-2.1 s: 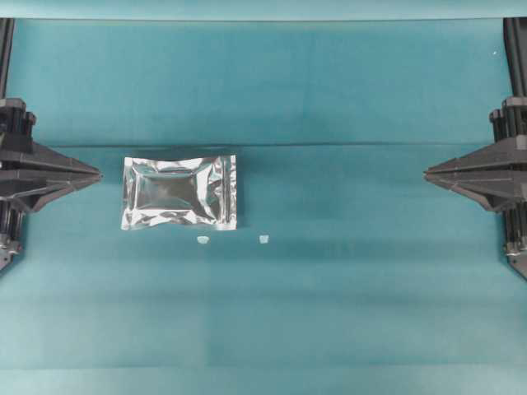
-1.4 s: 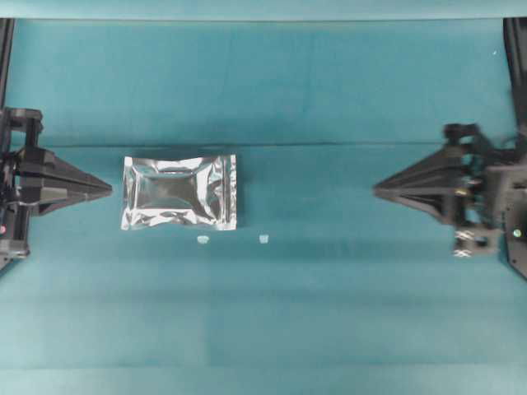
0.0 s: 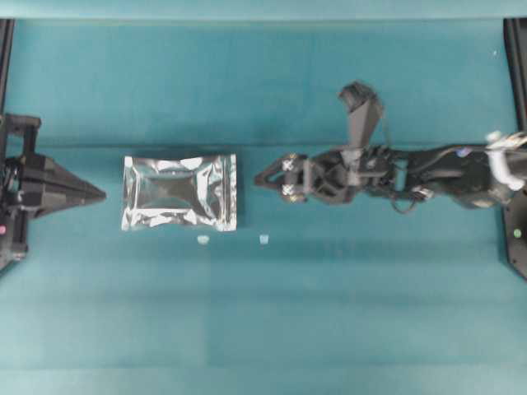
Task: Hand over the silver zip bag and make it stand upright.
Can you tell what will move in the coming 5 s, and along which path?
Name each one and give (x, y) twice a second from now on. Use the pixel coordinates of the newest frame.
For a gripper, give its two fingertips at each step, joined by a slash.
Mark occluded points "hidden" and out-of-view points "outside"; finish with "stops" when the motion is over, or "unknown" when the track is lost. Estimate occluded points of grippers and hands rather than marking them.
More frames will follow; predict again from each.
silver zip bag: (179, 193) (179, 193) (179, 193) (179, 193) (179, 193) (175, 193) (178, 204) (191, 219) (213, 216) (242, 211) (260, 216)
robot's right gripper: (253, 176)/(282, 178) (233, 180)/(262, 183) (218, 178)/(248, 184) (206, 180)/(236, 186) (197, 185)/(229, 190) (208, 189)/(221, 191) (218, 203)/(221, 203) (221, 204)/(224, 202) (229, 197)/(232, 194) (241, 196)/(244, 192) (260, 203)/(261, 198)

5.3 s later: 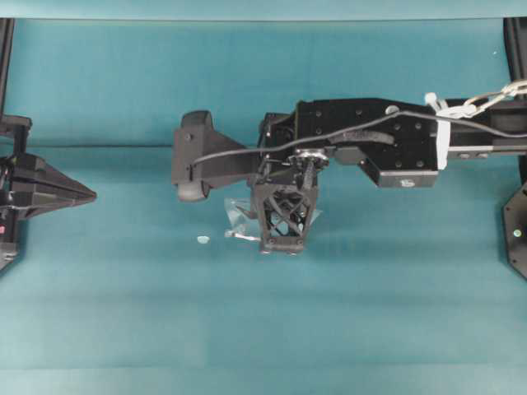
robot's left gripper: (99, 198)/(99, 198) (99, 198)/(99, 198) (106, 193)/(106, 193) (123, 172)/(119, 225) (173, 190)/(173, 242) (233, 192)/(237, 242) (263, 194)/(268, 243) (269, 196)/(274, 233) (268, 207)/(270, 227) stops
robot's right gripper: (264, 205)/(264, 200) (265, 202)/(265, 197) (260, 214)/(260, 209) (260, 214)/(260, 209) (260, 214)/(260, 209) (260, 215)/(260, 210) (259, 215)/(259, 210) (260, 216)/(260, 211) (262, 213)/(261, 208) (260, 211)/(259, 200) (263, 231)/(259, 174)

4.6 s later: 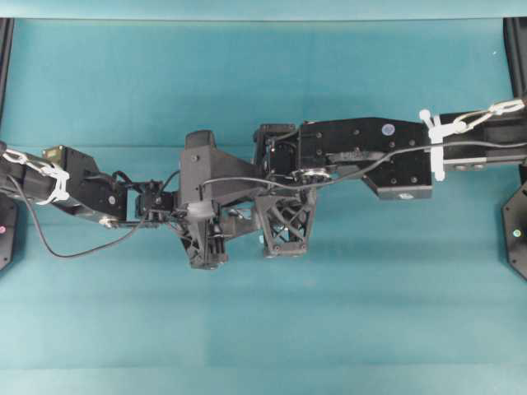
robot's right gripper: (261, 218)/(259, 193) (265, 229)/(261, 172) (280, 220)/(277, 157) (308, 217)/(309, 151) (343, 220)/(343, 155) stops

